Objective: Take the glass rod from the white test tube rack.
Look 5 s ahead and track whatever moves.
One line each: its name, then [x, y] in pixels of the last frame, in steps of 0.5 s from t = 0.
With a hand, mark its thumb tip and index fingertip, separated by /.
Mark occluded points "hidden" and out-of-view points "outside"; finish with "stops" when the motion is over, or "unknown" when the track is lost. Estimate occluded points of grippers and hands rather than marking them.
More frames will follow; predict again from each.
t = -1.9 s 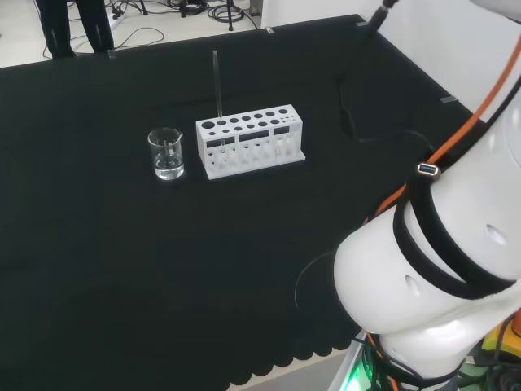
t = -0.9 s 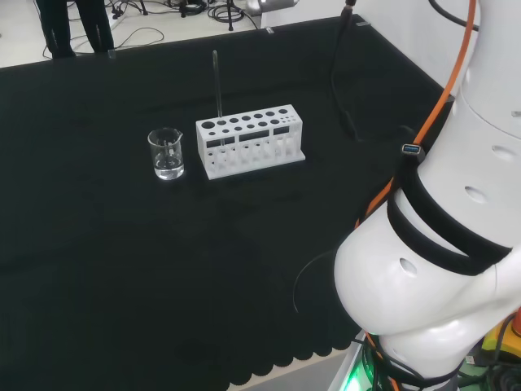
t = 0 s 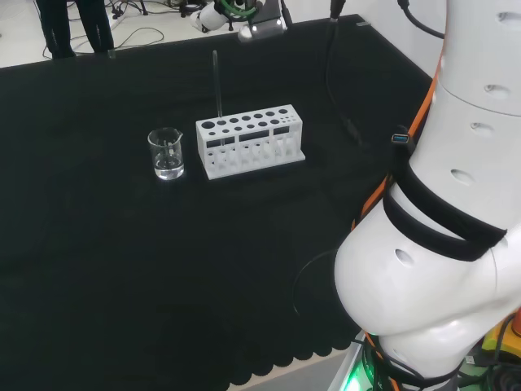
clear glass rod: [220, 107] [220, 107] [220, 107] [220, 107] [220, 107] [220, 107] [221, 104] [220, 95] [216, 68] [216, 58] [215, 50]
white robot hand: [204, 29]/[195, 21] [208, 46]/[198, 39] [209, 54]/[199, 46] [210, 72]/[200, 65] [213, 80]/[203, 73] [215, 78]/[205, 72] [218, 76]/[209, 72] [221, 70]/[211, 68] [217, 53]/[207, 50] [215, 40]/[207, 35] [214, 29]/[206, 24]

